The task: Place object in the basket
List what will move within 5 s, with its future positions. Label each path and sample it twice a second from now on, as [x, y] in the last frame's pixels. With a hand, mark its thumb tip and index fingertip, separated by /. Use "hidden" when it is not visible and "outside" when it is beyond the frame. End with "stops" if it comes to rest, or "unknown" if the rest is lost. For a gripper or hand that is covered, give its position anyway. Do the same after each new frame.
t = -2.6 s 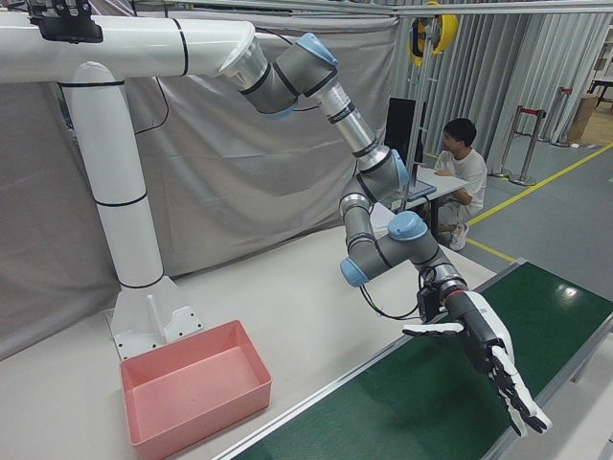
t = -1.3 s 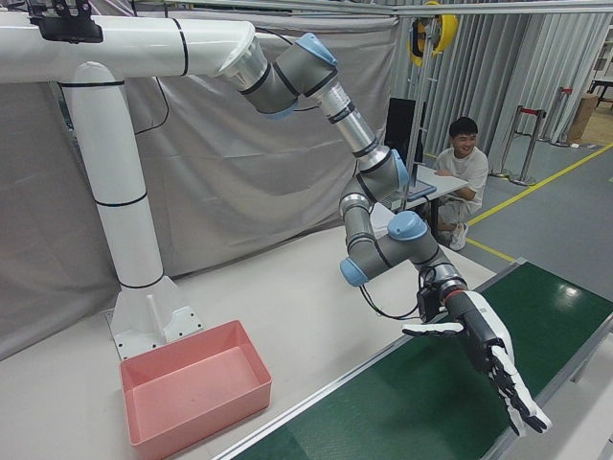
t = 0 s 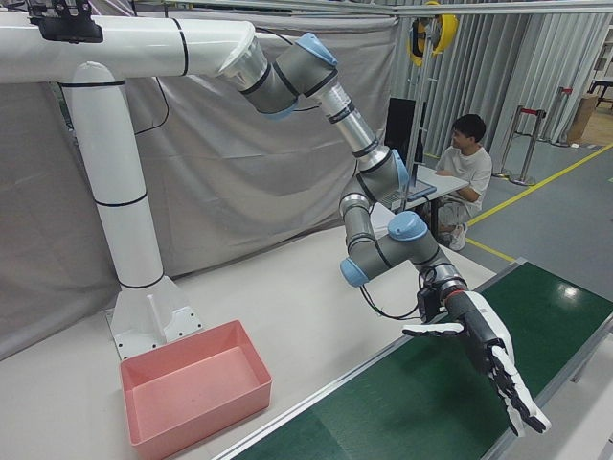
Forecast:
five-fingered robot hand: [402, 330]/[549, 425] [402, 331]/[549, 428] [402, 332]/[549, 429] [402, 332]/[549, 429] [401, 331]/[549, 430] [400, 331]/[549, 431] [399, 331]/[548, 432] [392, 336]/[537, 441] [385, 340]/[526, 450] [381, 343]/[519, 455] [379, 342]/[518, 456]

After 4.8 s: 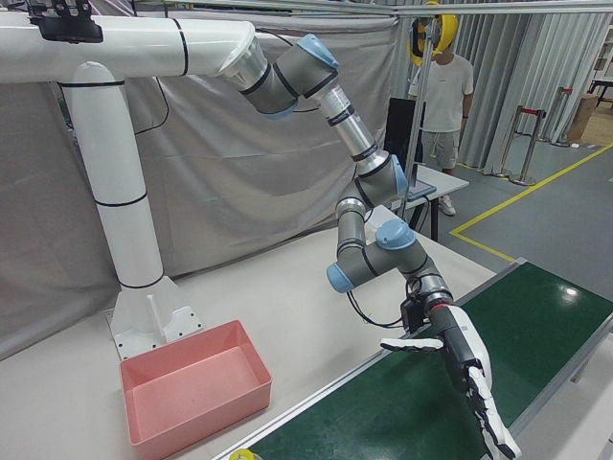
bottle with yellow cap: [244, 458] [259, 458] [275, 456] [289, 452] [303, 447] [315, 441] [326, 436] [336, 431] [340, 423] [334, 411] [327, 399]
five-fingered robot hand: [380, 343]/[519, 455] [378, 341]/[517, 456] [376, 340]/[516, 457] [355, 349]/[475, 458] [336, 358]/[442, 458] [319, 365]/[415, 458] [311, 369]/[402, 458] [303, 372]/[389, 458] [298, 375]/[371, 455] [297, 379]/[346, 443] [296, 382]/[321, 431]

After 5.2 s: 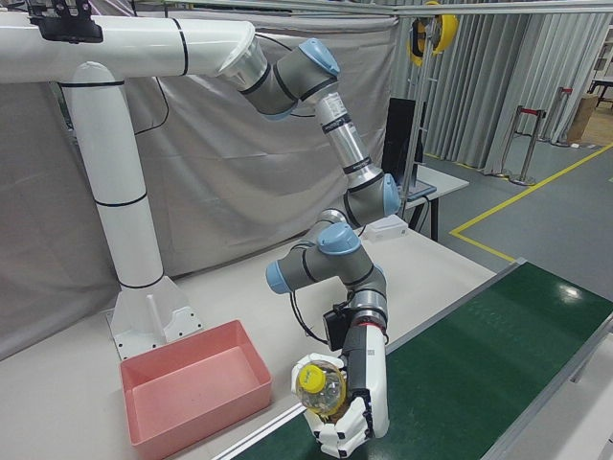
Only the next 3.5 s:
bottle with yellow cap: [325, 396] [272, 361] [227, 349] [184, 343] [141, 336] [150, 345] [171, 357] [192, 369]
five-fingered robot hand: [296, 383]/[313, 427] [259, 339]/[256, 388] [217, 325]/[205, 374] [173, 320]/[156, 368] [129, 315]/[106, 361] [134, 309]/[108, 367] [149, 302]/[122, 376] [164, 296]/[135, 384]

